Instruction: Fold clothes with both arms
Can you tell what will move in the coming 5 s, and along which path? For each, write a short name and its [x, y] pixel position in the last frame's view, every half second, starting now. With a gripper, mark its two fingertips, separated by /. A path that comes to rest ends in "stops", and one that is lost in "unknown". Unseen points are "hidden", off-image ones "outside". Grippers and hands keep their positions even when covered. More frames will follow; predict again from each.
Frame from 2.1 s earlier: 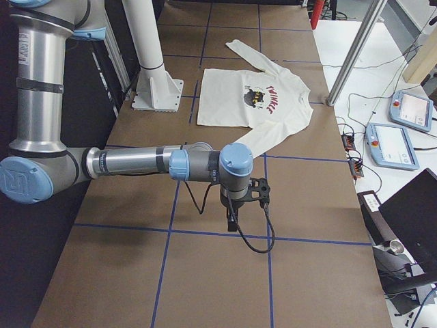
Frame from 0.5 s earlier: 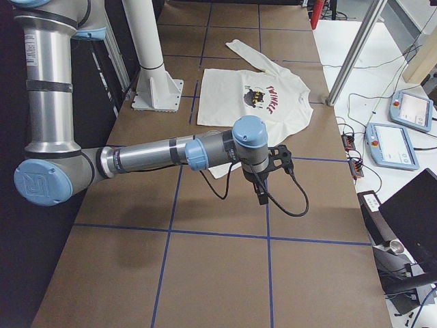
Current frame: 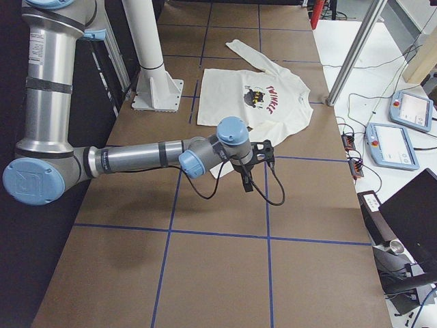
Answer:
robot's right gripper: [243, 166]/[246, 187] [226, 166]/[225, 181] [217, 168]/[216, 179] [216, 172]/[214, 182] [218, 172]/[216, 180] [219, 175]/[219, 178] [221, 168]/[221, 168] [244, 140]/[244, 140] [269, 101]/[269, 101] [287, 68]/[287, 68] [278, 68]/[278, 68]

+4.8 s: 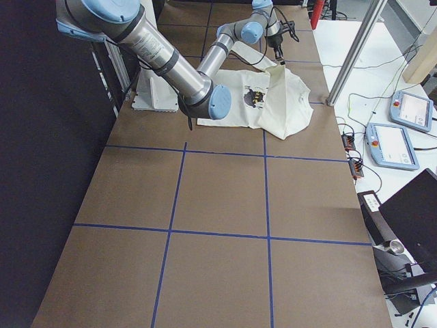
robot's left gripper: outside outside outside outside outside outside/[249, 3] [244, 14]/[238, 20] [234, 32]/[228, 38] [231, 38]/[225, 44] [231, 42]/[226, 48] [230, 45]/[228, 47]
robot's right gripper: [283, 65]/[283, 65] [274, 65]/[274, 65] [275, 55]/[274, 57] [280, 45]/[277, 54] [287, 56]/[285, 67] [287, 88]/[290, 101] [272, 128]/[279, 144] [255, 145]/[261, 163] stops

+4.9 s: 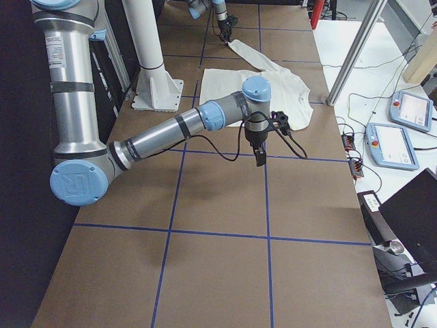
robot's left gripper: [230, 44]/[227, 47] [231, 44]/[231, 44] [254, 38]/[254, 38] [278, 34]/[278, 35] [293, 52]/[293, 52] [275, 84]/[275, 84] [267, 96]/[267, 96] [268, 99]/[267, 99] [269, 92]/[266, 100] [281, 68]/[275, 77] [289, 42]/[281, 50]
robot's right gripper: [253, 147]/[259, 165] [253, 147]/[259, 165] [253, 148]/[259, 166] [252, 148]/[258, 167] [253, 149]/[259, 167] [253, 149]/[259, 168] [253, 149]/[259, 168] [253, 149]/[259, 168] [256, 144]/[263, 163] [265, 122]/[272, 138] [271, 98]/[275, 112]

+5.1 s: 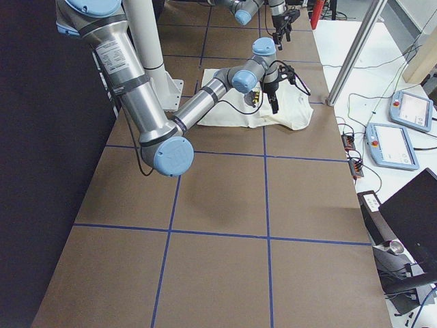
robot's left gripper: [290, 39]/[282, 47] [294, 24]/[285, 31] [294, 22]/[285, 30] [294, 23]/[285, 30] [293, 24]/[285, 31] [293, 24]/[285, 32] [286, 28]/[279, 35] [262, 40]/[257, 46] [235, 50]/[233, 54] [218, 62]/[218, 65] [213, 66]/[213, 70]
robot's right gripper: [271, 97]/[276, 110] [274, 90]/[278, 100] [273, 95]/[276, 102] [270, 105]/[276, 110] [270, 114]/[277, 118] [280, 126]/[290, 129] [275, 109]/[285, 116] [252, 96]/[255, 108] [225, 96]/[221, 110] [212, 99]/[207, 114] [211, 99]/[206, 114]

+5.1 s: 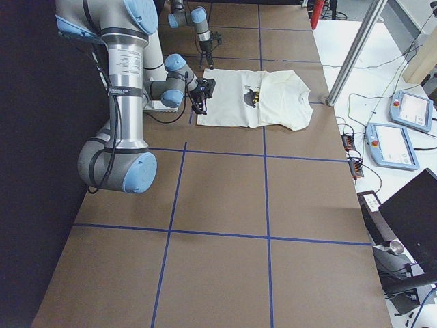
robot's right gripper: [211, 99]/[206, 114] [211, 99]/[206, 114] [211, 99]/[206, 114] [211, 99]/[206, 114] [211, 99]/[206, 114] [206, 104]/[201, 115] [202, 113]/[198, 120] [201, 116]/[197, 124] [200, 120]/[197, 126] stops

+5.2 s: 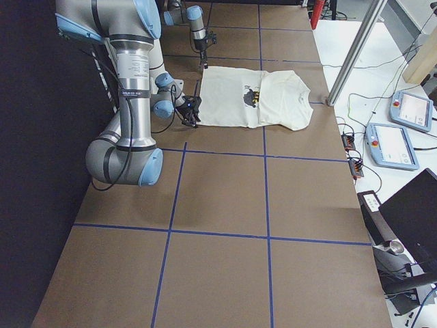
robot's left gripper: [207, 69]/[207, 69] [207, 69]/[207, 69] [204, 64]/[204, 64] [198, 44]/[198, 44] [211, 39]/[211, 39] [239, 38]/[239, 39] [254, 49]/[254, 49] [263, 63]/[263, 63] [263, 65]/[263, 66] [263, 62]/[262, 67] [247, 59]/[244, 65]
robot's right gripper: [200, 122]/[197, 127] [199, 124]/[199, 124] [201, 114]/[201, 114] [191, 90]/[191, 90] [203, 85]/[203, 85] [232, 90]/[232, 90] [257, 101]/[257, 102] [267, 116]/[267, 116] [268, 120]/[268, 120] [268, 113]/[266, 119] [270, 108]/[270, 121]

